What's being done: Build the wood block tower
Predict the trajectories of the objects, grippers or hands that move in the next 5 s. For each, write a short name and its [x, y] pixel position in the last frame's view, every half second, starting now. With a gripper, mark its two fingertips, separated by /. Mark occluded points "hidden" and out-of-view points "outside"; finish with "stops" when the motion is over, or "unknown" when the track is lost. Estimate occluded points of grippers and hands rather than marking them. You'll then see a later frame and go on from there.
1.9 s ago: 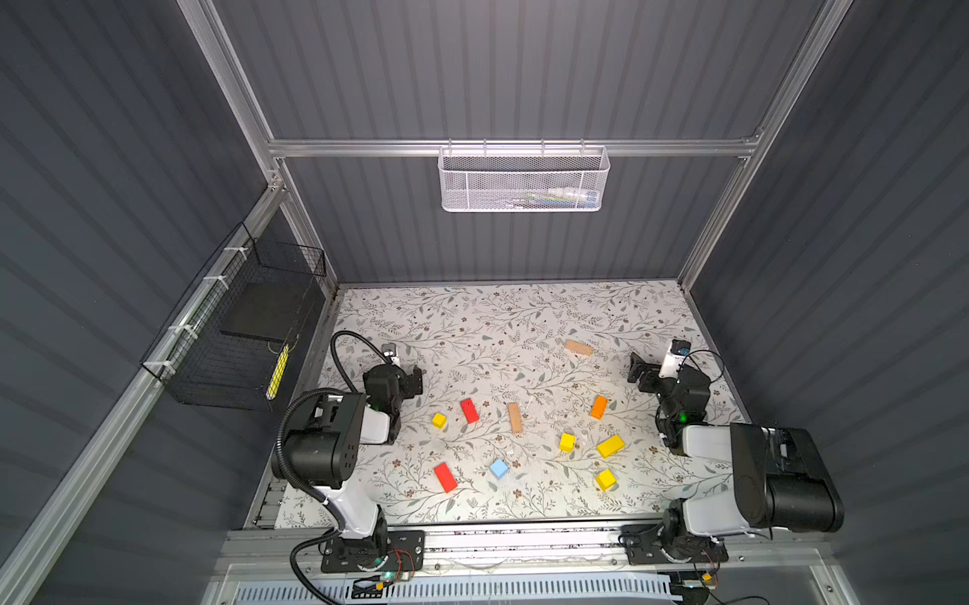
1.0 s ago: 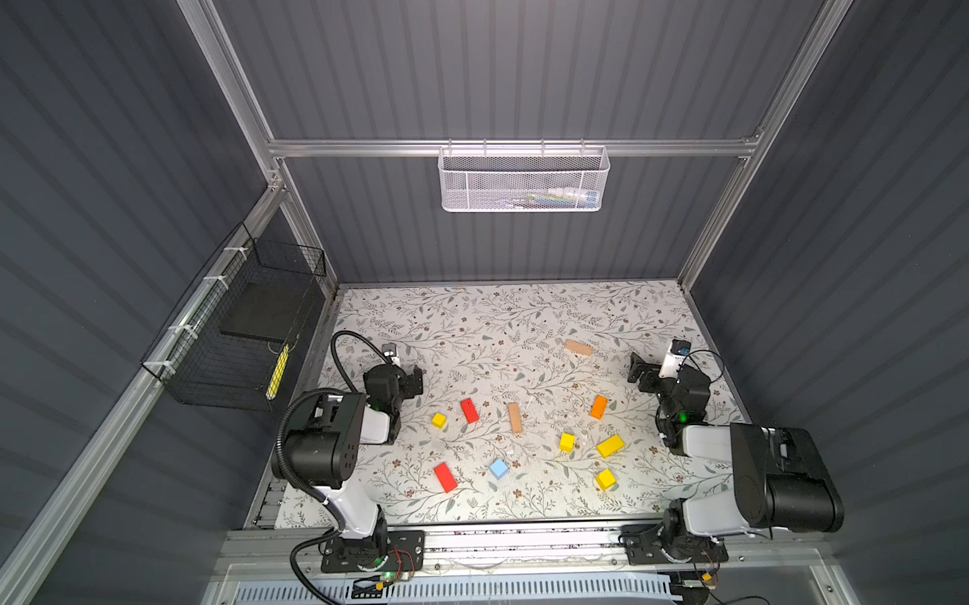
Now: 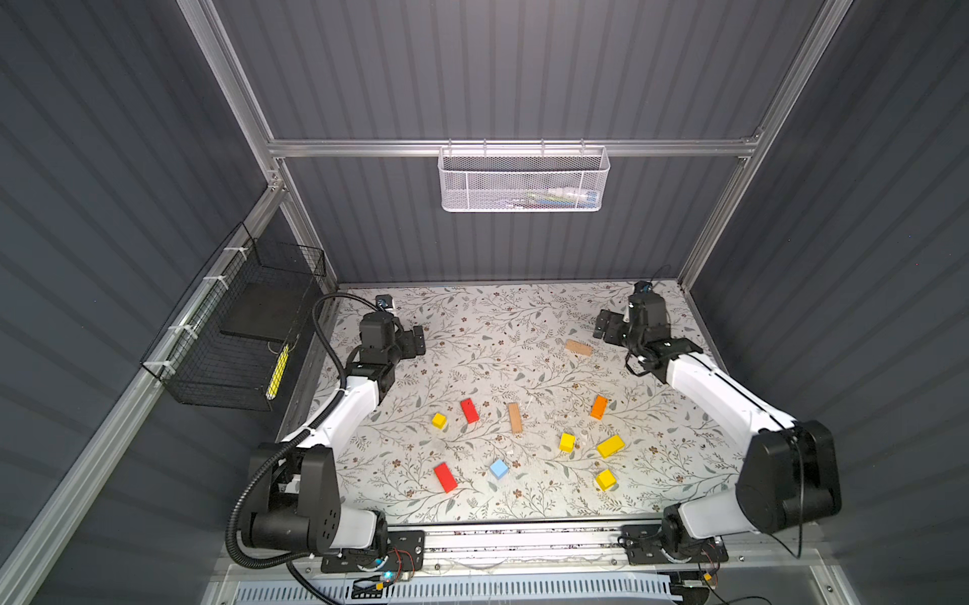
natural wood plank: [578, 348] [578, 348] [578, 348] [578, 348] [578, 348] [579, 348] [576, 349] [554, 356] [529, 370] [525, 376] [521, 383]
robot's left gripper: [384, 333]/[420, 330] [407, 340]/[443, 340] [408, 343]/[443, 341] [411, 345]/[446, 344] stops
robot's right gripper: [597, 318]/[632, 327] [571, 336]/[604, 347] [563, 338]/[596, 349] [560, 340]/[592, 349] [563, 342]/[593, 350] [564, 345]/[592, 354] [564, 346]/[588, 353] [538, 358]/[563, 362] [512, 372]/[538, 373] [507, 380]/[533, 381] [505, 385]/[532, 385]

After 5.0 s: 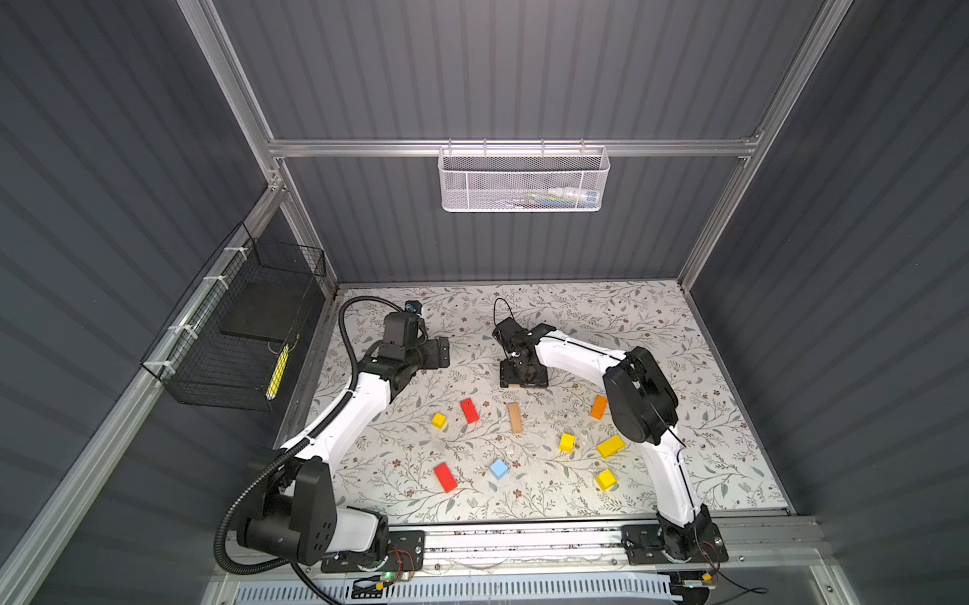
robot's right gripper: [505, 385]/[532, 385] [504, 385]/[533, 386] [500, 386]/[534, 387] [501, 380]/[537, 379] [502, 415]/[521, 412] [499, 433]/[504, 431] [505, 437]/[506, 436] [514, 432]/[515, 432] [527, 423]/[528, 423] [535, 420]/[536, 420] [526, 407]/[549, 405]

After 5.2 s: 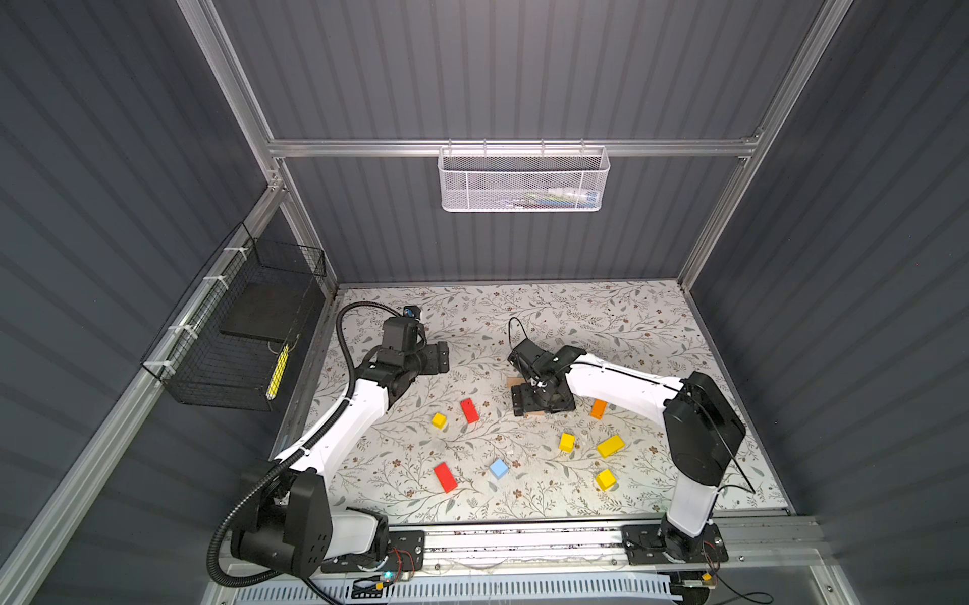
natural wood plank: [528, 410] [528, 410] [528, 410] [528, 410] [527, 407] [524, 401] [522, 395] stops
robot's right gripper: [519, 409]/[555, 405] [510, 404]/[548, 404] [509, 405]/[546, 407] [511, 410]/[546, 411] [514, 409]/[542, 411] [507, 402]/[535, 402] [508, 397]/[535, 397] stops

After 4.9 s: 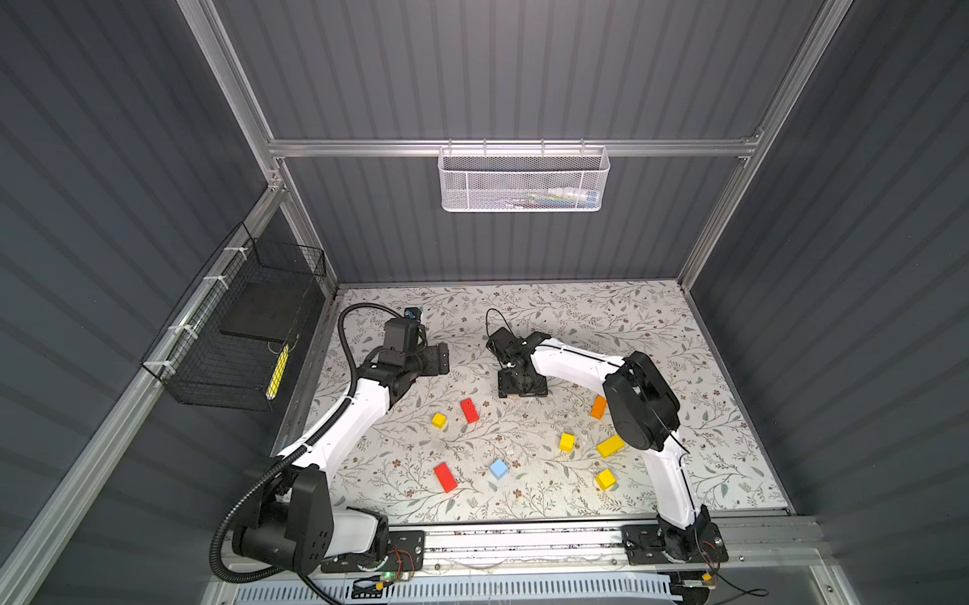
robot's left gripper: [415, 354]/[448, 353] [415, 355]/[448, 354] [415, 355]/[448, 354] [414, 355]/[448, 354] [414, 355]/[448, 354] [419, 357]/[451, 357] [438, 366]/[469, 366] [452, 398]/[483, 399] [456, 407]/[484, 405] [462, 409]/[486, 407] [463, 413]/[481, 411]
robot's right gripper: [506, 394]/[533, 393] [505, 394]/[536, 393] [503, 393]/[538, 393] [504, 393]/[539, 392] [503, 376]/[540, 377] [524, 367]/[563, 370] [546, 370]/[584, 375] [570, 366]/[605, 372] [573, 372]/[607, 379] stops

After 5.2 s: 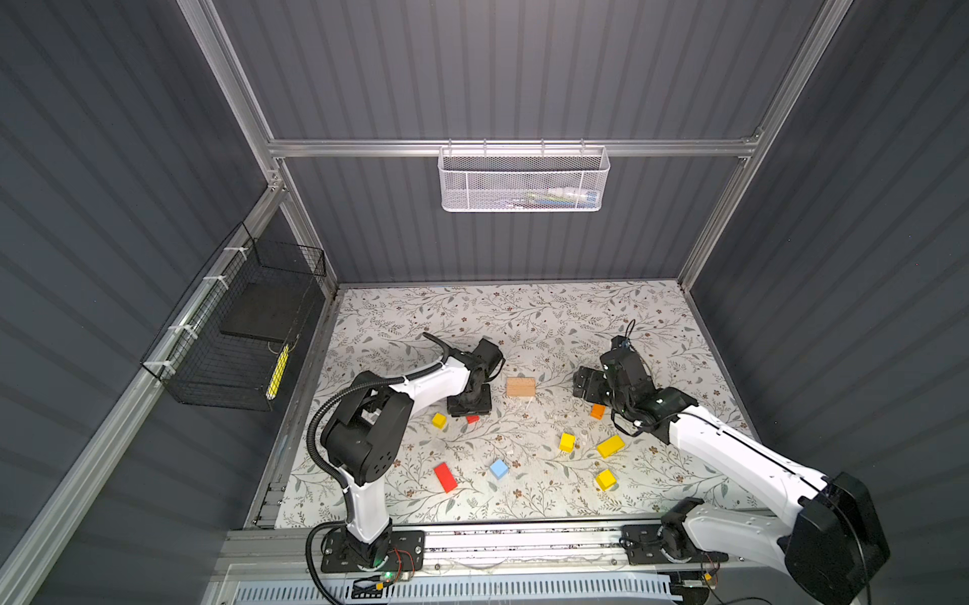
red rectangular block: [469, 410] [469, 410] [474, 401] [489, 379] [510, 370] [519, 378] [518, 382] stops
robot's left gripper: [463, 413]/[480, 412] [467, 414]/[477, 413] [467, 411]/[477, 411] [487, 370]/[497, 368] [509, 372]/[519, 371] [517, 380]/[527, 380] [516, 382]/[526, 382] stops
robot's right gripper: [574, 376]/[608, 384] [573, 378]/[606, 386] [572, 379]/[605, 387] [577, 381]/[611, 389] [586, 378]/[621, 388] [590, 382]/[625, 393] stops

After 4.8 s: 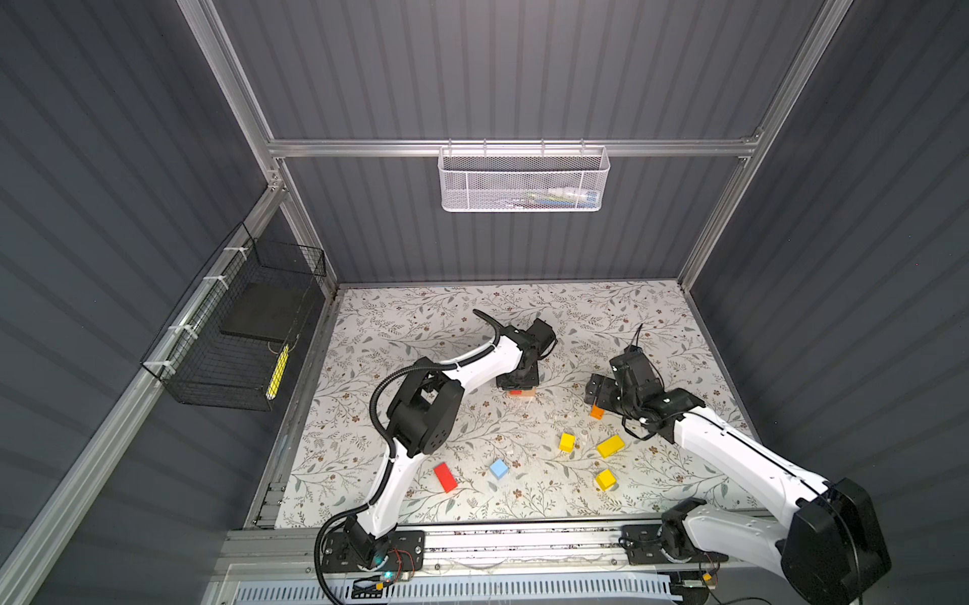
robot's left gripper: [511, 386]/[521, 386] [511, 386]/[521, 386] [508, 388]/[522, 387] [502, 386]/[526, 386] [491, 372]/[525, 371] [468, 370]/[501, 366] [464, 369]/[497, 366] [461, 371]/[494, 368] stops
robot's right gripper: [587, 387]/[622, 398] [587, 387]/[622, 399] [586, 388]/[621, 399] [587, 385]/[623, 398] [592, 396]/[628, 411] [595, 419]/[627, 436] [599, 443]/[628, 459] [601, 442]/[626, 458] [601, 438]/[625, 456] [601, 442]/[621, 457] [602, 444]/[615, 453]

